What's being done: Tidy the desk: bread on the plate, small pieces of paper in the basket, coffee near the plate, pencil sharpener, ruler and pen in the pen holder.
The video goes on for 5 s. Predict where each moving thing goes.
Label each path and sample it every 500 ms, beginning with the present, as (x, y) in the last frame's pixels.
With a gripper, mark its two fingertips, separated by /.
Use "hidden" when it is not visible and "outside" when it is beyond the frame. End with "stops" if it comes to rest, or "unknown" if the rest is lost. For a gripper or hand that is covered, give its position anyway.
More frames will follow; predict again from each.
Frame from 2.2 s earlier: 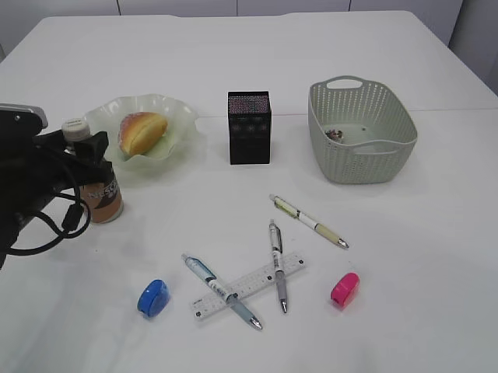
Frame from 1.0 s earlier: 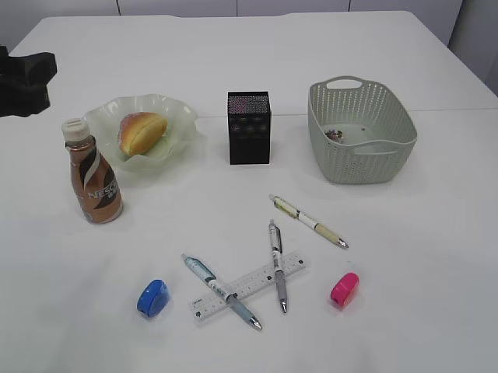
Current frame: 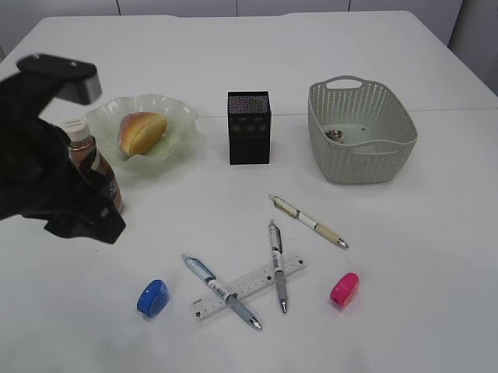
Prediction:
blue pencil sharpener: (153, 298) (153, 298) (153, 298) (153, 298) (153, 298) (150, 297) (152, 271) (167, 221) hidden hidden hidden
robot's left gripper: (83, 211)/(115, 227) (104, 266)/(134, 281) (125, 270)/(151, 286) (137, 282)/(162, 297) (140, 299)/(163, 314) (146, 306)/(159, 316) (146, 290)/(155, 296) (187, 190)/(196, 194) (241, 101)/(251, 105) (266, 82)/(275, 85) (271, 83)/(280, 86)

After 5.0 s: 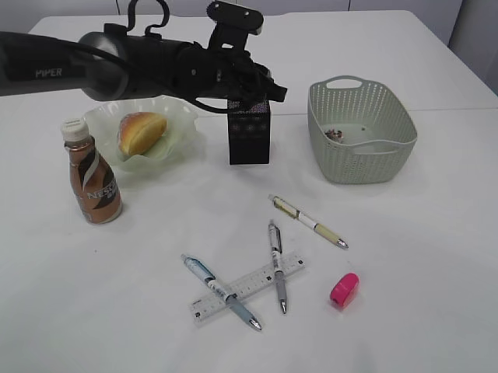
robot's left gripper: (271, 83)/(280, 86) (264, 84)/(272, 87) (261, 89)/(270, 92) (256, 84)/(277, 91) (248, 86)/(270, 93) (182, 85)/(205, 98) (152, 88)/(180, 95) (120, 25)/(153, 30) (110, 10)/(143, 15) stops
robot's right gripper: outside outside outside outside outside (495, 14)/outside (485, 23)/outside (443, 200)/outside (348, 219)/(406, 243) (315, 251)/(365, 283) (313, 258)/(358, 289)

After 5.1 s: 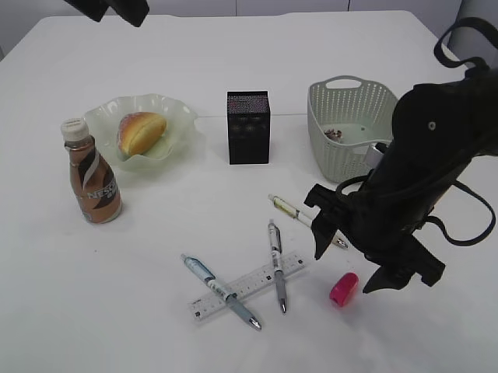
pink pencil sharpener: (345, 289) (345, 289) (345, 289) (345, 289) (345, 285) (347, 276) (348, 270) hidden hidden hidden (255, 51)
robot's left gripper: (110, 10)/(143, 15) (110, 10)/(143, 15) (110, 10)/(143, 15) (110, 10)/(143, 15) (110, 10)/(143, 15) (110, 10)/(143, 15) (110, 10)/(143, 15) (111, 10)/(143, 15) (91, 4)/(123, 12) (86, 1)/(117, 11) outside/(111, 9)
robot's right gripper: (315, 259)/(360, 290) (320, 271)/(363, 303) (318, 282)/(361, 313) (316, 287)/(358, 318) (324, 292)/(346, 309) (329, 296)/(342, 304) (358, 260)/(373, 260) (324, 167)/(337, 164) (297, 66)/(309, 64) (263, 68)/(273, 66) (253, 62)/(263, 59)

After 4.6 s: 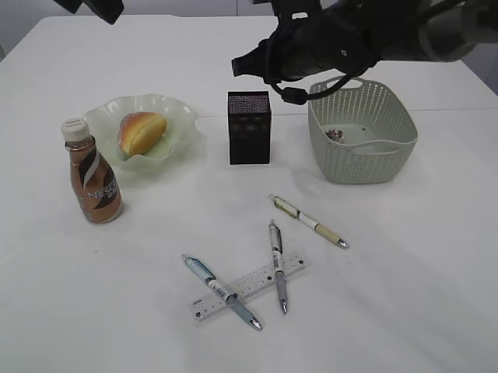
pink pencil sharpener: hidden (256, 51) (261, 57) (258, 68) (250, 73) (247, 101) hidden hidden hidden hidden hidden
robot's left gripper: (85, 1)/(116, 10) outside/(111, 9) outside/(111, 9) outside/(110, 9) outside/(110, 8) outside/(109, 8) outside/(109, 8) outside/(112, 9) (92, 4)/(122, 12) (115, 11)/(145, 16) (139, 86)/(166, 96)
robot's right gripper: (260, 67)/(270, 65) (254, 59)/(264, 57) (253, 71)/(262, 70) (251, 80)/(261, 79) (244, 81)/(255, 80) (241, 82)/(255, 80) (240, 83)/(260, 80) (301, 73)/(324, 70) (311, 135)/(335, 132) (295, 90)/(321, 90) (357, 114)/(387, 110)

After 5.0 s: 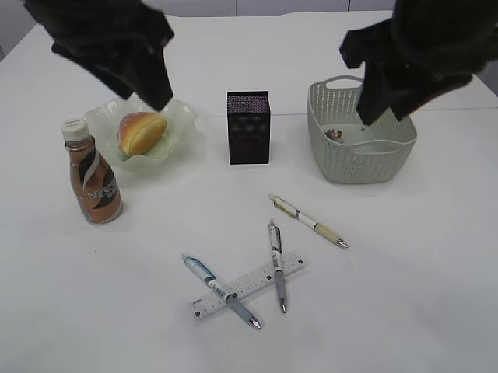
clear plastic ruler: (248, 286) (248, 286) (248, 286) (248, 286) (248, 286) (248, 286) (249, 287) (249, 289) (250, 287) (251, 282) (240, 233)
robot's left gripper: (139, 86)/(166, 96) (165, 177)/(192, 199) (211, 252)/(233, 284) (242, 261)/(265, 293) (256, 262)/(278, 292) (250, 272)/(271, 303) (249, 279)/(268, 310) (252, 284)/(265, 304) (252, 287)/(262, 304) (255, 277)/(266, 293) (244, 229)/(257, 242)
robot's right gripper: (357, 114)/(387, 110) (448, 198)/(481, 191) (479, 216)/outside stops

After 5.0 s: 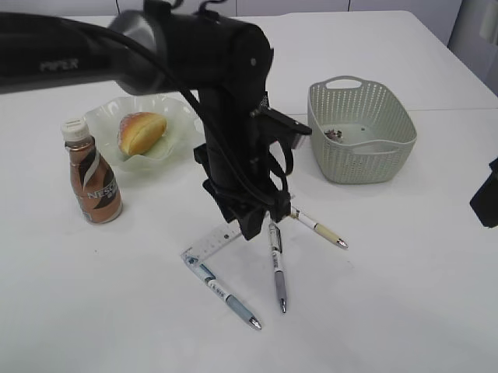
clear plastic ruler: (239, 228) (249, 106) (261, 45) (268, 21) (265, 41) (255, 56) (255, 66) (250, 87) (240, 117) stops
robot's left gripper: (242, 222)/(255, 234) (250, 106)/(266, 115) (281, 2)/(299, 8) (290, 9)/(306, 13) (271, 29)/(287, 31) (265, 58)/(280, 60) (264, 68)/(278, 70) (255, 73)/(281, 76) (240, 38)/(267, 41) outside (125, 10)/(162, 19)
robot's right gripper: (481, 216)/outside outside outside outside outside outside outside outside outside outside outside

